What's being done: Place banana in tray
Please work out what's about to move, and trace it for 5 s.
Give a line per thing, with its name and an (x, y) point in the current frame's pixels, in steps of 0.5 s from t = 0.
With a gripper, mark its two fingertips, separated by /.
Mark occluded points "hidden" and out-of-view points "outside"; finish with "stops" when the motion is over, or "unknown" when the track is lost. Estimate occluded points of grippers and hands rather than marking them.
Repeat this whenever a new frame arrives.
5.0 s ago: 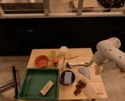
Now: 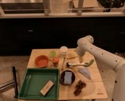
robot's right gripper: (80, 62)/(74, 51) (79, 61)/(73, 51) (79, 61)/(73, 51) (79, 61)/(72, 52) (79, 60)/(72, 52) (79, 60)/(71, 52) (79, 60)/(71, 52) (78, 61)/(71, 53) (79, 61)/(71, 54) stops

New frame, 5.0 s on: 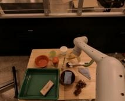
yellow banana: (72, 57) (72, 56) (72, 56) (72, 56) (71, 55) (71, 55) (71, 54) (71, 54) (71, 53) (71, 53) (71, 52)
robot's right gripper: (78, 61)/(70, 54) (77, 61)/(70, 53) (76, 61)/(69, 53) (75, 61)/(69, 53) (74, 60)/(70, 54) (73, 58)/(72, 57) (73, 55)/(73, 54) (73, 53)/(72, 53) (72, 52)/(72, 52) (71, 52)/(71, 52) (71, 51)/(70, 51)

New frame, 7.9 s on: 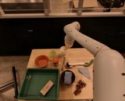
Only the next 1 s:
yellow banana: (68, 47) (68, 47) (68, 50)

